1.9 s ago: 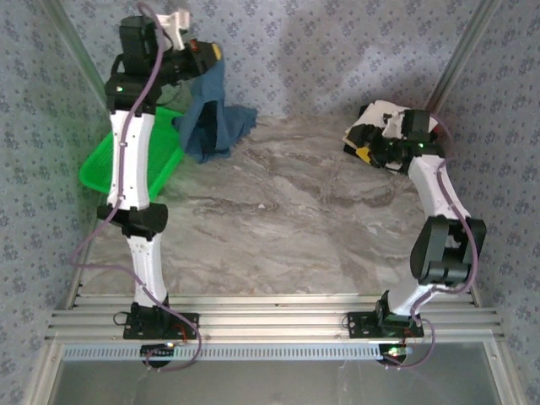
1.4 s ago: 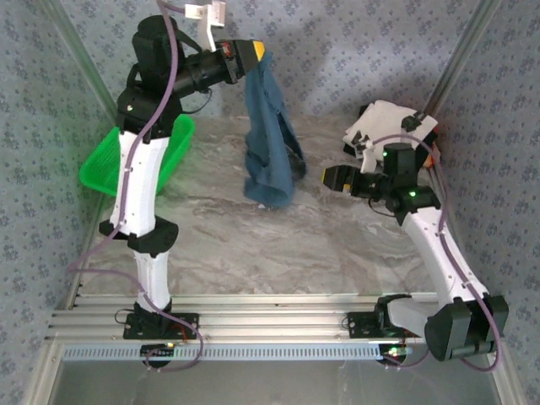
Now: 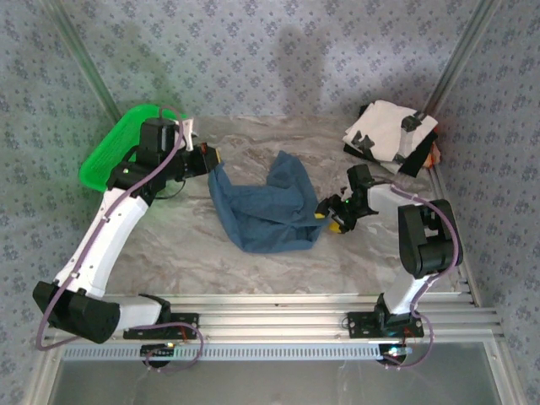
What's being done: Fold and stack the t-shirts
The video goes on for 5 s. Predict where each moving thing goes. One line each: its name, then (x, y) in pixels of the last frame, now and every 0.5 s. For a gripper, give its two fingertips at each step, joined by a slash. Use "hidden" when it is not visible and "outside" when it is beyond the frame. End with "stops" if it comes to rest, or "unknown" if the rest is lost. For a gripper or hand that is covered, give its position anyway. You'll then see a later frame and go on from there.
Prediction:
blue t-shirt: (268, 211) (271, 212) (273, 213) (272, 213) (272, 213) (271, 213) (270, 213) (271, 208) (275, 193) (280, 156) (287, 86)
robot's left gripper: (217, 156)/(217, 156) (217, 157)/(217, 157) (215, 157)/(215, 157) (216, 160)/(216, 160) (216, 162)/(216, 162) (216, 164)/(216, 164) (215, 164)/(215, 164) (212, 163)/(212, 163) (201, 139)/(201, 139) (202, 44)/(202, 44) (159, 5)/(159, 5)
robot's right gripper: (317, 216)/(329, 227) (323, 218)/(324, 219) (326, 217)/(330, 221) (328, 215)/(332, 218) (330, 216)/(330, 217) (327, 215)/(329, 217) (325, 216)/(328, 220) (326, 218)/(327, 219) (348, 169)/(348, 170) (371, 93)/(371, 94) (401, 20)/(401, 20)

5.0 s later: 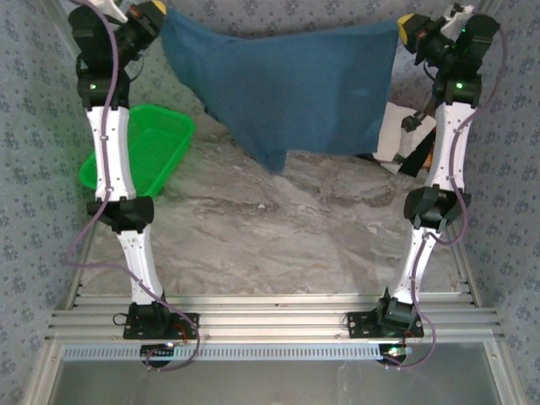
blue t-shirt: (287, 86) (254, 106) (267, 152) (282, 192) (278, 209) (278, 212) (280, 207) (280, 204) stops
robot's left gripper: (160, 5)/(160, 5) (155, 15)/(155, 15) (199, 186)/(199, 186) (177, 243)/(177, 243) (166, 255)/(166, 255) (168, 257)/(168, 257) (171, 219)/(171, 219) (174, 211)/(174, 211) (179, 201)/(179, 201) (182, 200)/(182, 200) (184, 197)/(184, 197)
robot's right gripper: (400, 20)/(400, 21) (411, 46)/(410, 47) (376, 190)/(376, 191) (378, 238)/(378, 239) (379, 250)/(380, 251) (378, 262)/(378, 263) (378, 239)/(378, 239) (378, 225)/(378, 226) (375, 227)/(376, 227) (375, 224)/(376, 224) (374, 222)/(374, 222)

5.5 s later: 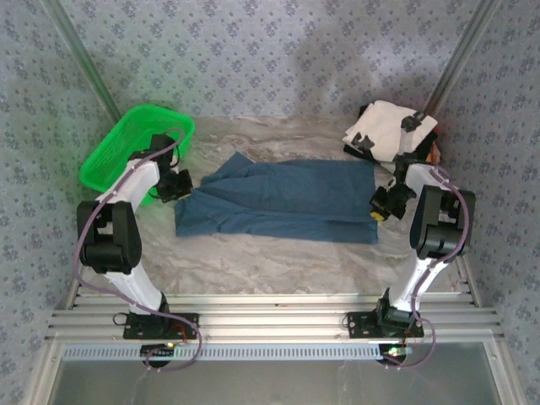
blue t-shirt: (280, 199) (281, 197) (282, 196) (282, 196) (282, 196) (282, 194) (288, 195) (291, 198) stops
robot's left gripper: (186, 194)/(186, 194) (189, 193)/(189, 193) (192, 187)/(192, 187) (192, 173)/(211, 163) (176, 228)/(192, 212) (176, 226)/(186, 217) (175, 226)/(183, 218) (164, 212)/(180, 196) (212, 216)/(226, 201) (226, 222)/(237, 210) (229, 221)/(238, 210)
robot's right gripper: (374, 216)/(375, 217) (376, 214)/(376, 215) (375, 208)/(380, 212) (368, 182)/(388, 197) (330, 204)/(353, 217) (323, 213)/(343, 224) (333, 210)/(356, 219) (333, 198)/(359, 210) (316, 186)/(341, 189) (313, 192)/(337, 195) (312, 192)/(337, 195)

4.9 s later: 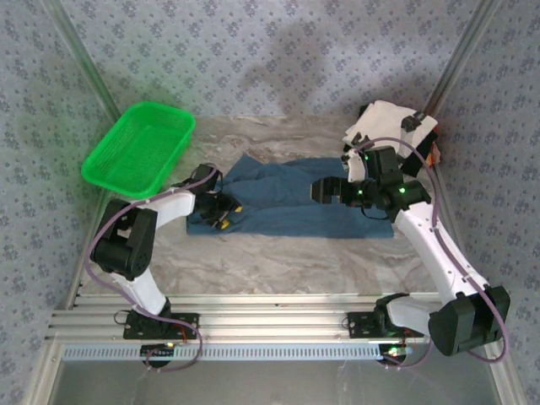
robot's left gripper: (229, 222)/(238, 211) (229, 219)/(237, 210) (235, 211)/(236, 211) (240, 195)/(240, 195) (251, 190)/(251, 190) (257, 187)/(257, 187) (259, 183)/(259, 183) (230, 186)/(249, 172) (186, 194)/(205, 176) (213, 205)/(218, 200) (198, 219)/(202, 214)
robot's right gripper: (312, 192)/(337, 195) (312, 194)/(337, 196) (313, 198)/(337, 200) (314, 197)/(338, 200) (315, 197)/(339, 200) (315, 198)/(339, 202) (315, 198)/(339, 201) (317, 200)/(342, 206) (351, 194)/(376, 208) (352, 205)/(373, 221) (340, 213)/(363, 225)

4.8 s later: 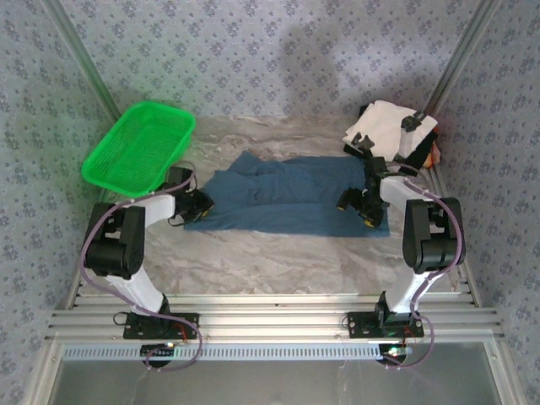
blue t-shirt: (291, 197) (282, 215) (275, 233) (275, 233) (275, 233) (275, 233) (275, 233) (273, 231) (271, 229) stops
robot's left gripper: (206, 212)/(210, 207) (192, 232)/(197, 226) (179, 252)/(193, 236) (207, 169)/(224, 161) (216, 183)/(229, 181) (215, 187)/(226, 187) (224, 188)/(224, 188) (214, 171)/(214, 171) (207, 164)/(207, 164) (200, 154)/(200, 154) (193, 154)/(193, 154)
robot's right gripper: (343, 209)/(365, 222) (336, 228)/(359, 240) (335, 241)/(362, 252) (343, 182)/(370, 192) (346, 184)/(370, 195) (350, 184)/(374, 196) (354, 178)/(375, 189) (356, 178)/(371, 184) (358, 179)/(370, 184) (358, 180)/(369, 183) (356, 179)/(364, 181)

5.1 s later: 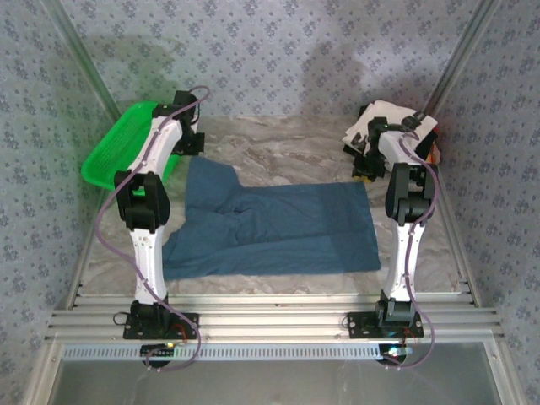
robot's left gripper: (192, 154)/(192, 154) (190, 155)/(190, 155) (190, 160)/(190, 160) (190, 160)/(190, 160) (190, 162)/(190, 162) (189, 163)/(189, 163) (189, 163)/(189, 163) (183, 150)/(183, 150) (180, 150)/(180, 150) (177, 165)/(177, 165) (172, 202)/(172, 202)
robot's right gripper: (355, 178)/(362, 180) (353, 177)/(357, 179) (349, 177)/(358, 179) (350, 178)/(360, 180) (355, 181)/(366, 182) (359, 183)/(366, 184) (359, 184)/(359, 184) (365, 177)/(365, 177) (365, 177)/(366, 178) (370, 181)/(370, 182) (370, 212)/(370, 212)

